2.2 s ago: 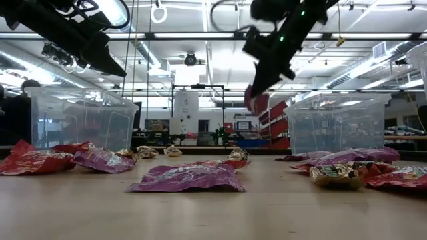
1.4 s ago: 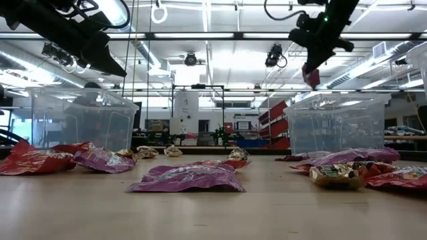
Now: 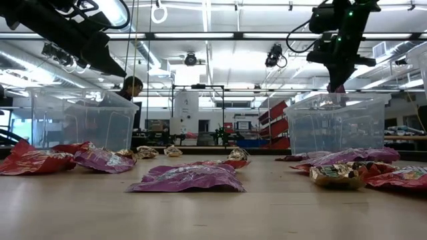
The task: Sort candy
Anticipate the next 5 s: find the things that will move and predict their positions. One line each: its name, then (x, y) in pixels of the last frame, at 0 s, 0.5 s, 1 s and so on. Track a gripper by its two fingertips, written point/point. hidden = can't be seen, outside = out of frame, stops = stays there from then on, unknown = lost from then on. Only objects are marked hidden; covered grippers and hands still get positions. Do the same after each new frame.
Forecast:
purple Skittles packet: (337, 95) (337, 95) (348, 101) (342, 119) (338, 148) stops
robot's right gripper: (333, 91)/(333, 91) (333, 91)/(333, 91) (341, 97)/(341, 97) (337, 109)/(339, 108) (335, 109)/(338, 109) (294, 78)/(295, 79) (268, 72)/(268, 73) (267, 114)/(267, 114) (290, 144)/(288, 139) (289, 152)/(287, 146) (289, 160)/(288, 155)

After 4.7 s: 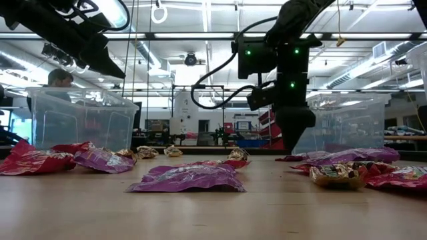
purple Skittles packet: (293, 159) (293, 159) (292, 158) (291, 155) (283, 141) (276, 127) (260, 110) (254, 84) (263, 62) (278, 55) (297, 68)
robot's right gripper: (288, 152)/(287, 146) (289, 161)/(287, 155) (288, 159)/(288, 158) (289, 155)/(289, 155) (282, 134)/(282, 134) (274, 113)/(274, 113) (258, 91)/(258, 91) (255, 66)/(255, 66) (266, 45)/(266, 45) (281, 42)/(281, 42) (299, 57)/(299, 57)

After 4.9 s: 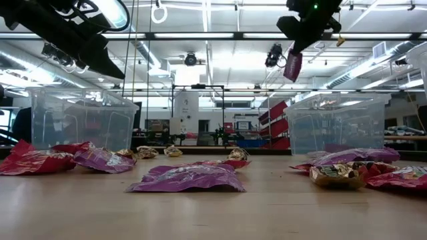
purple Skittles packet: (293, 65) (312, 79) (327, 92) (336, 97) (336, 97) (326, 105) (316, 115) (309, 122) stops
robot's right gripper: (295, 54)/(295, 54) (311, 68)/(311, 68) (323, 80)/(323, 80) (332, 85)/(332, 85) (331, 85)/(331, 85) (322, 94)/(322, 94) (308, 105)/(308, 105) (304, 111)/(304, 111) stops

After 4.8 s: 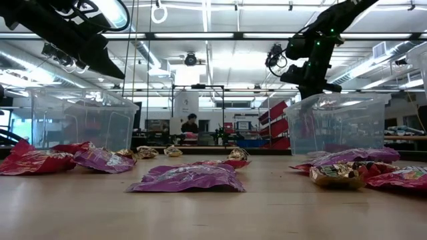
purple Skittles packet: (307, 123) (307, 124) (306, 124) (306, 124) (306, 127) (304, 134) (302, 140) stops
robot's left gripper: (124, 78)/(124, 78) (124, 78)/(124, 78) (124, 78)/(124, 78) (125, 91)/(125, 91) (128, 87)/(128, 87) (127, 87)/(128, 87) (127, 87)/(128, 87) (127, 87)/(128, 87) (134, 77)/(134, 77) stops
robot's right gripper: (303, 111)/(303, 111) (303, 111)/(303, 111) (302, 111)/(302, 111) (302, 111)/(302, 111) (302, 111)/(302, 111) (302, 111)/(303, 111) (301, 111)/(303, 111) (300, 93)/(301, 94) (279, 58)/(280, 59) (275, 34)/(275, 36) (279, 53)/(278, 54)

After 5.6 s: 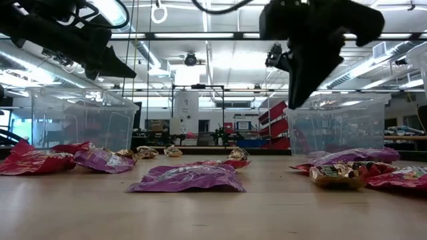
purple Skittles packet: (353, 157) (353, 157) (353, 157) (353, 157) (348, 157) (341, 155) (333, 154) (310, 152) (274, 144) (268, 157) (268, 157)
red Skittles packet: (322, 168) (322, 168) (322, 168) (322, 168) (319, 167) (316, 166) (312, 165) (300, 164) (285, 161) stops
robot's left gripper: (135, 76)/(135, 76) (137, 73)/(137, 73) (136, 74)/(136, 74) (136, 75)/(136, 75) (136, 75)/(136, 75) (136, 75)/(136, 75) (136, 75)/(136, 75) (136, 74)/(136, 73) (143, 60)/(143, 60) (153, 70)/(153, 70) (154, 77)/(154, 77)
robot's right gripper: (298, 108)/(295, 109) (317, 119)/(311, 121) (312, 119)/(307, 121) (309, 133)/(305, 133) (332, 157)/(325, 156) (335, 168)/(329, 166) (316, 164)/(315, 164) (297, 148)/(297, 148) (268, 126)/(268, 126) (270, 131)/(270, 131) (243, 124)/(245, 124)

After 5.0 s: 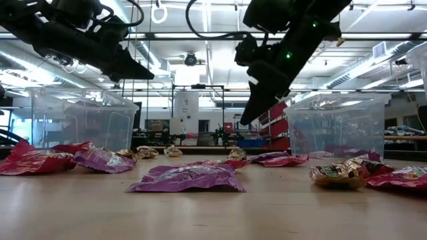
purple Skittles packet: (268, 157) (268, 157) (268, 157) (268, 155) (268, 153) (266, 149) (263, 118) (271, 104) (279, 90) (291, 82) (306, 75)
robot's right gripper: (243, 124)/(245, 124) (254, 150)/(258, 146) (256, 164)/(260, 160) (258, 162)/(261, 160) (258, 156)/(260, 155) (257, 152)/(259, 151) (252, 118)/(254, 118) (254, 77)/(256, 78) (264, 71)/(266, 72) (280, 83)/(283, 84) (302, 77)/(305, 77)

